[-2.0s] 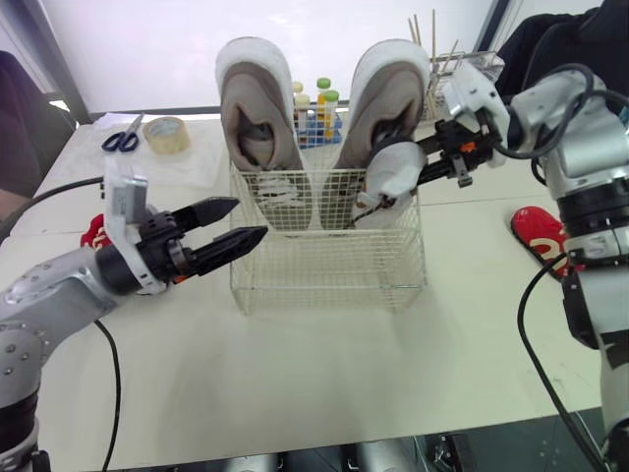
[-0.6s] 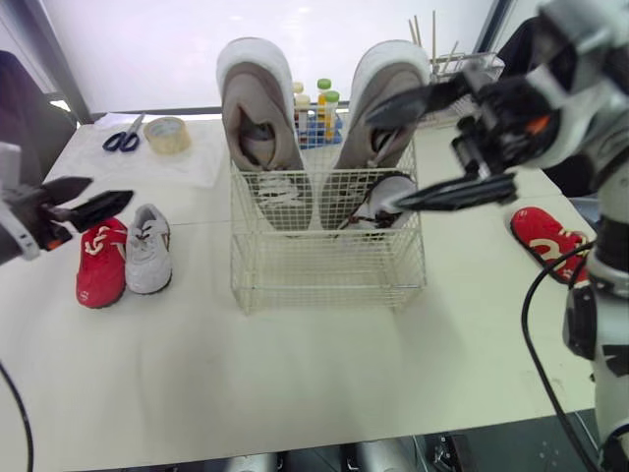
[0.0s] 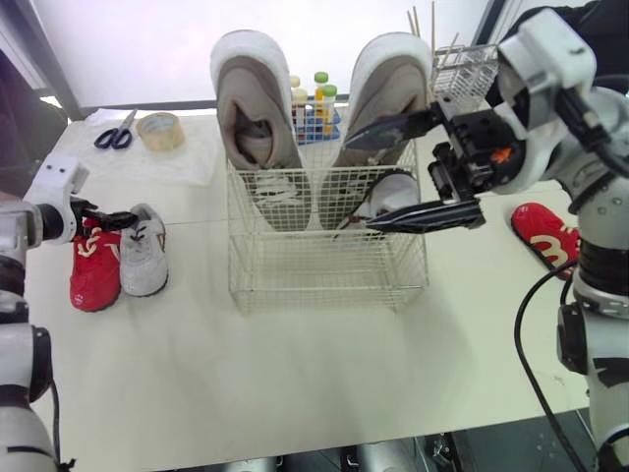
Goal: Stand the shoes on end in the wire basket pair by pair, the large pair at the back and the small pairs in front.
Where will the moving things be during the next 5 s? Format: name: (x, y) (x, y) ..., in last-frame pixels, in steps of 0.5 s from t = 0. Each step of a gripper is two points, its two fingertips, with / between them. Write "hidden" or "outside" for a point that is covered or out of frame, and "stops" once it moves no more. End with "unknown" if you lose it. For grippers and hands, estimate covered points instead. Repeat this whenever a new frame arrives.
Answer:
small white shoe: (147, 250) (147, 250) (147, 250) (149, 245) (143, 176) (168, 69) (240, 81) (244, 93) (260, 105) (283, 120) (288, 147)
small red shoe: (97, 262) (97, 261) (99, 259) (100, 257) (100, 256) (100, 256) (100, 256) (100, 256) (107, 254) stops
left gripper: (97, 206)/(139, 217) (119, 201)/(143, 214) (135, 209)/(155, 225) (144, 210)/(151, 227) (129, 129)/(130, 144) (127, 0)/(134, 9) (209, 5)/(217, 11) (213, 31)/(223, 37) (227, 47)/(240, 65) (258, 72)/(271, 98) (266, 113)/(278, 138)
right gripper: (343, 145)/(366, 224) (347, 146)/(366, 222) (346, 146)/(363, 222) (348, 143)/(362, 219) (342, 123)/(348, 193) (304, 77)/(289, 124) (292, 85)/(268, 124) (352, 86)/(337, 132) (379, 102)/(369, 155) (382, 123)/(373, 174) (374, 134)/(367, 184)

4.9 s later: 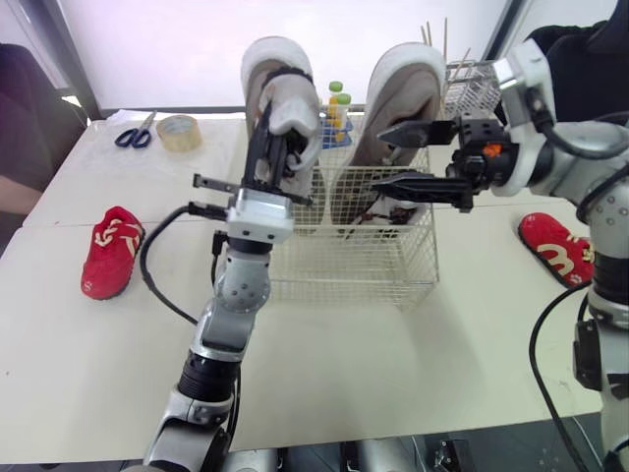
small white shoe: (291, 138) (278, 185) (276, 205) (274, 202) (270, 205) stops
small red shoe: (560, 249) (560, 249) (560, 249) (560, 246) (560, 245) (560, 245) (560, 245) (559, 244) (555, 242) (538, 219) (486, 112)
left gripper: (269, 102)/(280, 130) (253, 153)/(267, 173) (237, 173)/(276, 203) (207, 189)/(252, 215) (203, 206)/(238, 233) (225, 199)/(241, 236) (246, 203)/(257, 247) (259, 214)/(272, 258) (263, 216)/(279, 257) (258, 202)/(275, 240) (242, 138)/(257, 165)
right gripper: (376, 136)/(370, 185) (363, 128)/(358, 179) (360, 126)/(355, 178) (376, 125)/(372, 174) (413, 127)/(404, 174) (509, 154)/(485, 191) (583, 205)/(557, 226) (595, 236)/(569, 247) (583, 247)/(554, 253) (560, 228)/(536, 235) (508, 121)/(490, 130)

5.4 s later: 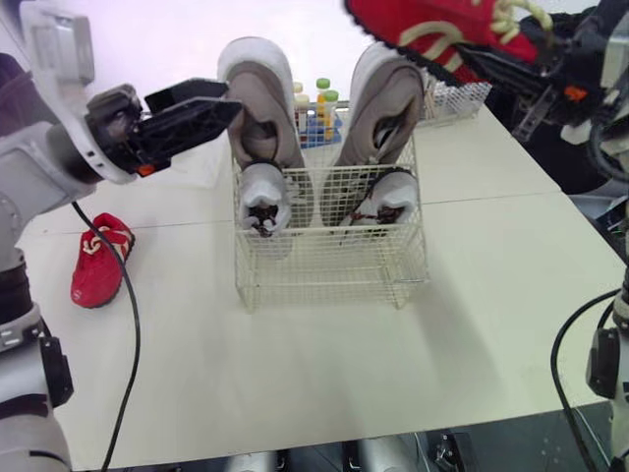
small red shoe: (444, 28) (402, 75) (359, 123) (316, 171) (328, 149) (339, 128) (343, 120) (341, 112) (382, 176) (397, 229) (388, 248)
left gripper: (229, 87)/(243, 105) (242, 122)/(256, 137) (255, 157)/(269, 168) (267, 193)/(282, 200) (281, 181)/(296, 185) (295, 169)/(311, 171) (299, 167)/(314, 169) (287, 168)/(320, 187) (255, 172)/(278, 197) (242, 166)/(266, 193) (242, 163)/(267, 189)
right gripper: (466, 35)/(453, 46) (443, 56)/(433, 88) (420, 77)/(412, 129) (397, 98)/(392, 171) (382, 122)/(369, 171) (368, 146)/(345, 170) (357, 128)/(340, 138) (359, 122)/(344, 131) (397, 170)/(389, 190) (408, 211)/(406, 236) (400, 230)/(402, 267)

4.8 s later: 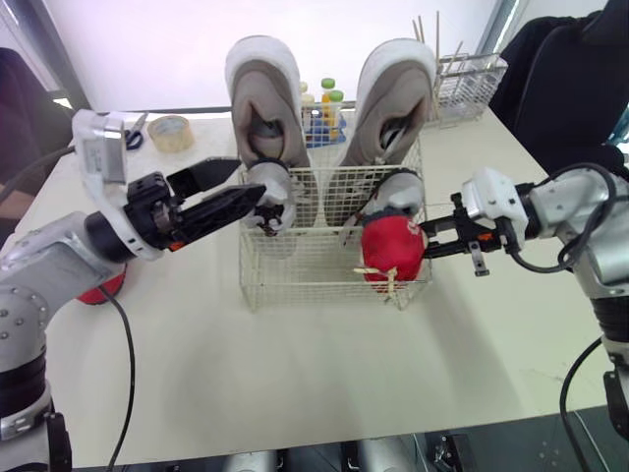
small white shoe: (268, 208) (268, 208) (269, 208) (273, 204) (274, 204) (275, 203) (276, 203) (277, 203) (279, 203) (282, 203) (284, 206)
small red shoe: (392, 248) (378, 249) (353, 252) stops
small red shoe: (103, 259) (103, 259) (103, 259) (103, 247) (104, 188) (106, 130) (138, 90) (207, 89) (239, 124) (252, 162) (272, 201)
left gripper: (242, 162)/(266, 188) (235, 165)/(261, 192) (177, 177)/(210, 199) (51, 181)/(96, 191) (62, 140)/(94, 151) (72, 99)/(92, 111) (107, 69)/(120, 81) (172, 66)/(186, 80) (207, 113)/(221, 125) (220, 153)/(234, 164) (242, 193)/(257, 203)
right gripper: (401, 232)/(401, 256) (404, 217)/(409, 270) (414, 170)/(420, 239) (359, 168)/(384, 250) (367, 159)/(385, 239) (375, 151)/(386, 228) (383, 147)/(387, 216) (387, 146)/(382, 206) (370, 143)/(368, 201) (373, 140)/(371, 199) (376, 135)/(376, 196)

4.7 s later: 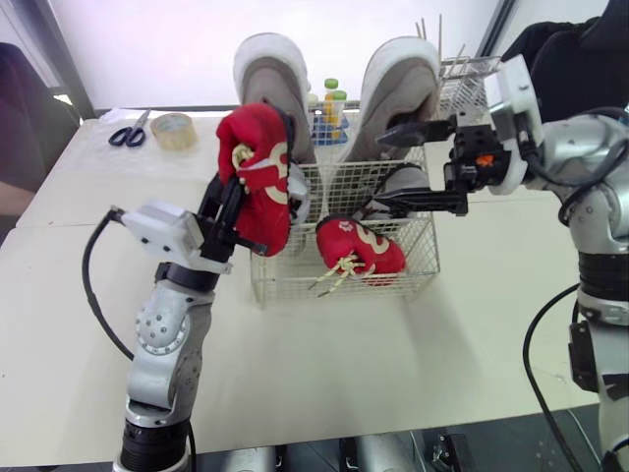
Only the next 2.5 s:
small red shoe: (258, 177) (281, 216) (289, 239) (287, 250) (281, 254) (274, 254)
left gripper: (225, 169)/(239, 180) (254, 208)/(268, 219) (263, 233)/(278, 242) (237, 243)/(279, 262) (211, 254)/(270, 280) (199, 265)/(255, 290)

